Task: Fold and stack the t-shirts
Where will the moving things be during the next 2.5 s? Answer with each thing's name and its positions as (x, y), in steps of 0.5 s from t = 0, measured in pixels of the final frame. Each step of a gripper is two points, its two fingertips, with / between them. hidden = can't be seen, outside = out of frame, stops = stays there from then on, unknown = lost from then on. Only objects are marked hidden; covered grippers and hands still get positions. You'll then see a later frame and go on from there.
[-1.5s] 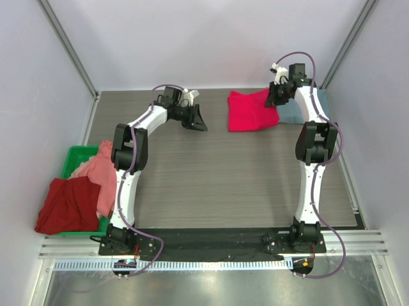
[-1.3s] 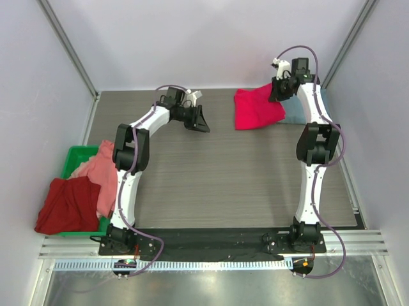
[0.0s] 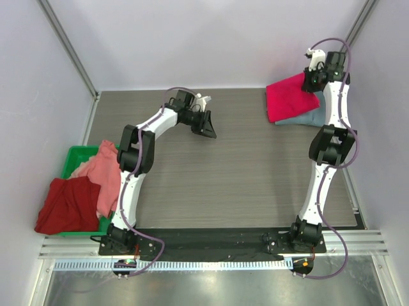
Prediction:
folded bright red t-shirt: (291, 98) (295, 99) (299, 99) stops
robot's left gripper: (213, 137)/(217, 137) (213, 138)/(217, 138) (213, 138)/(217, 139) (211, 138)/(216, 139) (189, 100)/(206, 108) (175, 113)/(194, 121)
robot's right gripper: (303, 88)/(304, 88) (311, 93)/(311, 92) (314, 95)/(318, 94) (312, 90)/(326, 88) (256, 97)/(273, 95) (245, 115)/(262, 115)

